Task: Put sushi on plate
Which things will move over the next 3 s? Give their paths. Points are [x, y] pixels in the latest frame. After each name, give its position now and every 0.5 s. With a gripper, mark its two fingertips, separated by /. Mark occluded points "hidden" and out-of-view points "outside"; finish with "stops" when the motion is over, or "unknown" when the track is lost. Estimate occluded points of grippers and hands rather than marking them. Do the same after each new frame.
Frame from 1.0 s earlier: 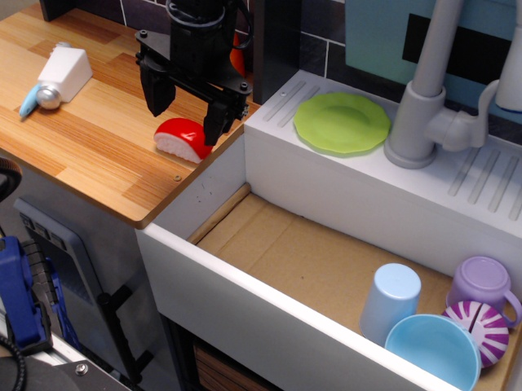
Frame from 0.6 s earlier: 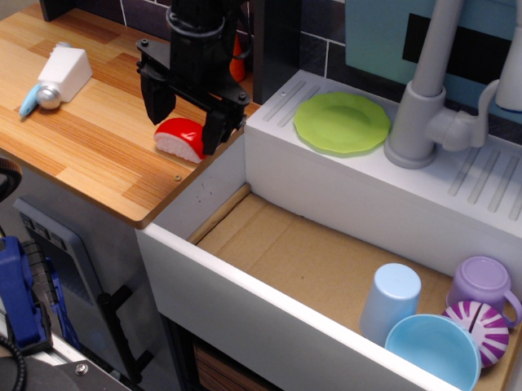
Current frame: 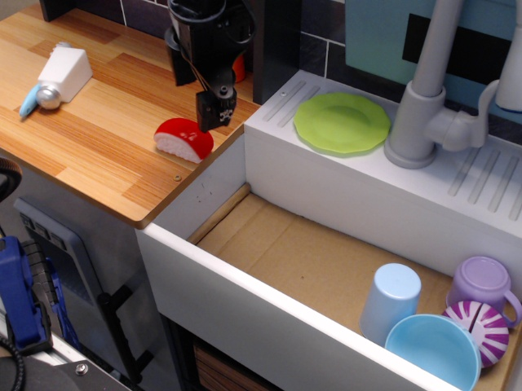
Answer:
red and white sushi: [184, 139] [184, 139] [184, 139] [182, 140] [173, 147] [197, 124] [223, 105]
black gripper: [184, 84]/[207, 130] [188, 98]/[196, 147] [189, 100]/[185, 152] [193, 115]/[191, 163] [181, 146]/[187, 166] [208, 125]/[216, 144] [235, 107]/[245, 125]

